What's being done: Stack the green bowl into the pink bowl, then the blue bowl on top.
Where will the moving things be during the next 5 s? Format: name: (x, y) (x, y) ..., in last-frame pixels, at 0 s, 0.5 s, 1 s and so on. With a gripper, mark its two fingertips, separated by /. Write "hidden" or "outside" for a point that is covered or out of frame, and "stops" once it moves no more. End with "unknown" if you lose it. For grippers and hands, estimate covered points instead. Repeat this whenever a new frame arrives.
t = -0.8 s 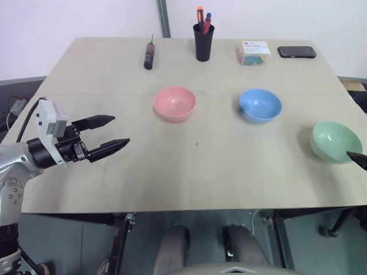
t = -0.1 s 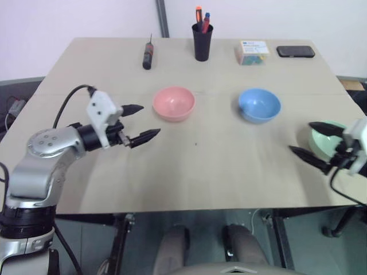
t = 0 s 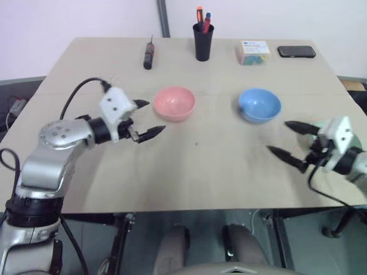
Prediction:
pink bowl: (175, 104) (178, 101) (197, 113) (222, 142) (227, 152) stops
green bowl: (336, 142) (340, 143) (342, 144) (338, 142) (335, 141) (338, 140) (291, 134) (232, 139) (221, 151) (222, 151) (224, 150)
blue bowl: (260, 105) (263, 106) (265, 106) (262, 106) (260, 105) (260, 105) (260, 105) (260, 105) (255, 104) (254, 103) (263, 91)
left gripper: (150, 103)/(166, 127) (168, 106)/(174, 121) (192, 126)/(194, 133) (213, 148)/(205, 167) (203, 134)/(196, 166) (190, 122)/(191, 158) (183, 123)/(186, 157) (176, 123)/(181, 156) (174, 124)/(180, 157) (172, 127)/(179, 160) (169, 130)/(177, 163)
right gripper: (284, 123)/(267, 146) (267, 123)/(250, 147) (266, 127)/(247, 151) (283, 136)/(260, 156) (310, 139)/(287, 155) (328, 143)/(316, 152) (282, 144)/(276, 150) (229, 143)/(220, 161) (256, 120)/(247, 147) (263, 107)/(258, 124) (259, 106)/(255, 113)

